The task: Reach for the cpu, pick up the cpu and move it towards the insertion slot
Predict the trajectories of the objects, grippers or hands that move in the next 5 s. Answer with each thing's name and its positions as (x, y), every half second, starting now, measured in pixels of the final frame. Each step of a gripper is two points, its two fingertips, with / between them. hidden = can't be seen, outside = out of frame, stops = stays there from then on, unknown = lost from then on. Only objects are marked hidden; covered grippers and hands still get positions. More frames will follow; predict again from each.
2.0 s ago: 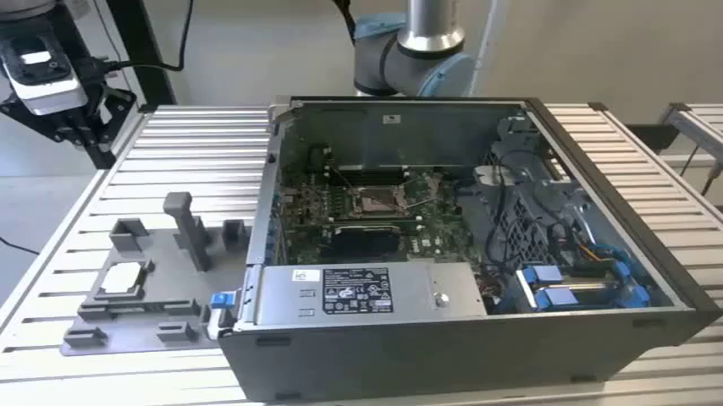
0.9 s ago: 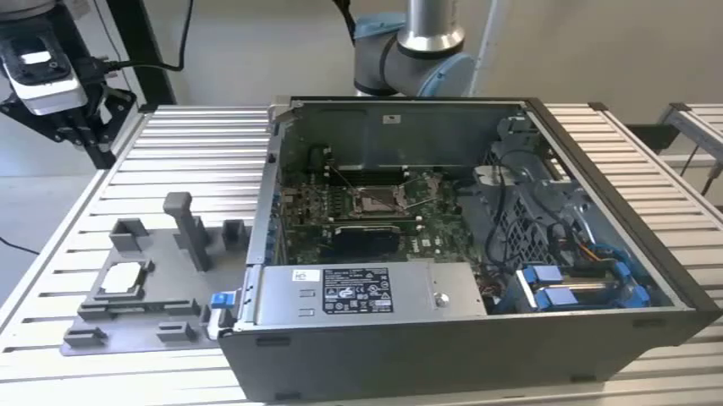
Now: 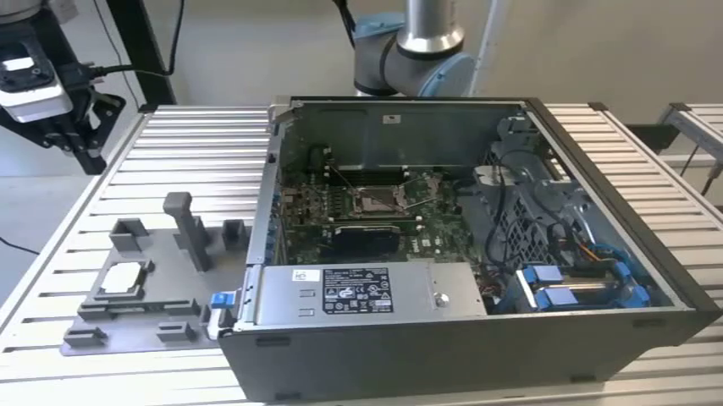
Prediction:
gripper: (96, 165)/(96, 165) (88, 169)/(88, 169) (88, 169)/(88, 169) (95, 167)/(76, 167) (121, 161)/(40, 161) (119, 161)/(38, 161) (118, 161)/(37, 161) (118, 162)/(38, 163) (120, 165)/(40, 166) (121, 168)/(42, 169) (122, 171)/(44, 171)

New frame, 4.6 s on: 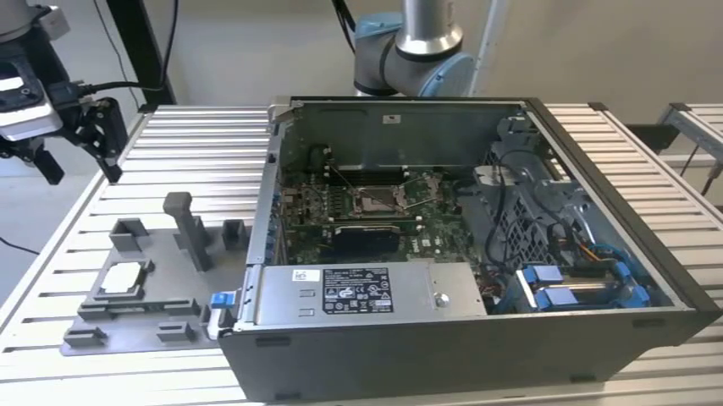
gripper: (121, 169)/(42, 169) (123, 171)/(44, 171) (125, 174)/(47, 174) (126, 178)/(49, 179) (128, 181)/(52, 182) (130, 185)/(55, 186) (131, 188)/(57, 189) (133, 192)/(59, 193) (135, 196)/(62, 197) (137, 200)/(65, 202) (139, 206)/(68, 207)

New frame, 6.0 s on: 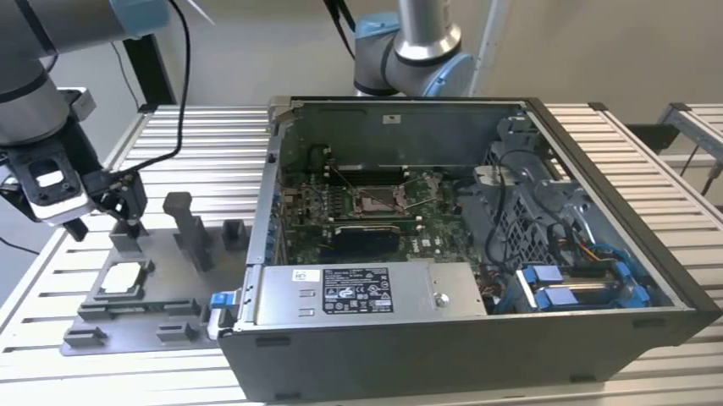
gripper: (138, 225)/(67, 227) (139, 233)/(68, 235) (141, 237)/(71, 239) (142, 240)/(73, 242) (144, 244)/(75, 246) (145, 248)/(76, 249) (145, 251)/(78, 253) (146, 255)/(79, 257) (147, 258)/(80, 260) stops

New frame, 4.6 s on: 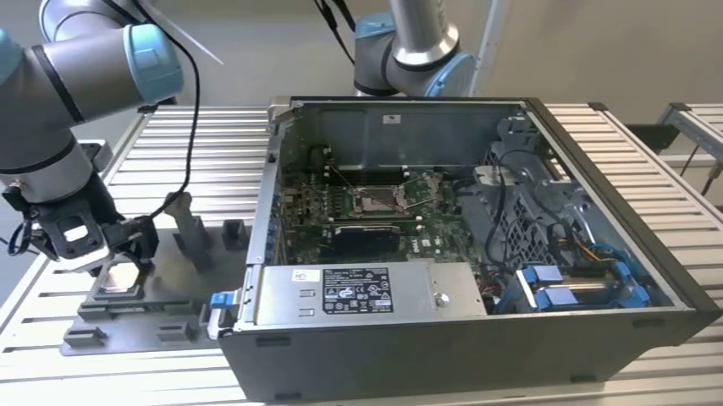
silver square CPU: (121, 277) (121, 277) (121, 277) (121, 277) (121, 277) (121, 277) (121, 277) (120, 276) (118, 273) (116, 270) (112, 265)
gripper: (147, 261)/(81, 263) (147, 263)/(82, 266) (148, 265)/(82, 267) (148, 265)/(82, 267) (148, 265)/(82, 267) (118, 271)/(118, 271) (119, 271)/(119, 271) (118, 271)/(118, 271) (118, 271)/(118, 271) (115, 266)/(115, 266) (111, 261)/(111, 261)

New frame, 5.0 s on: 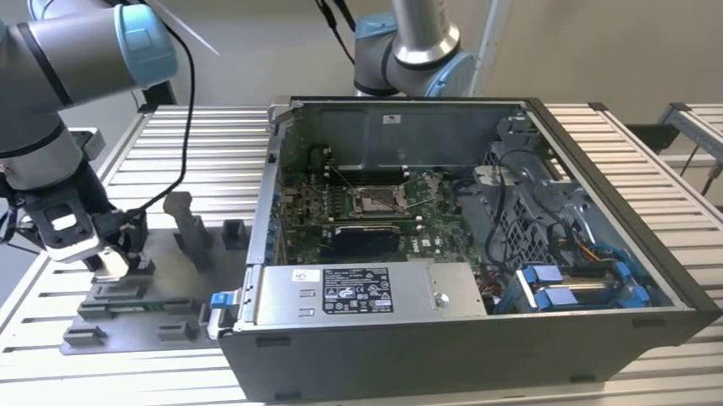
silver square CPU: (112, 265) (107, 259) (103, 255) (99, 250) (98, 249) (98, 248) (97, 246) (94, 244) (91, 240) (88, 237) (80, 227)
gripper: (111, 261)/(111, 261) (108, 256)/(108, 256) (104, 251)/(104, 251) (102, 248)/(102, 248) (101, 247)/(101, 247) (101, 246)/(101, 246) (100, 245)/(100, 245) (98, 243)/(98, 243) (96, 240)/(96, 240) (92, 234)/(92, 234) (85, 224)/(85, 224)

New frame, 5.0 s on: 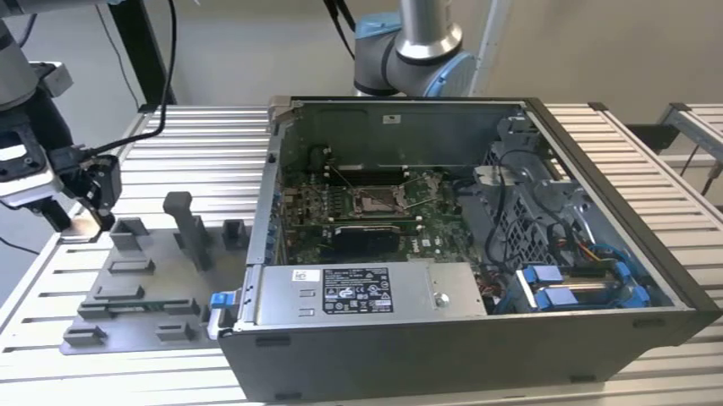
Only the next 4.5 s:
silver square CPU: (80, 227) (78, 224) (77, 222) (73, 217) (70, 215) (68, 212) (66, 210) (62, 205) (58, 199) (54, 193)
gripper: (85, 224)/(85, 224) (83, 220)/(83, 220) (82, 219)/(82, 219) (79, 215)/(79, 215) (77, 211)/(77, 211) (75, 209)/(75, 209) (74, 207)/(74, 207) (73, 205)/(73, 205) (71, 202)/(71, 202) (66, 194)/(66, 194)

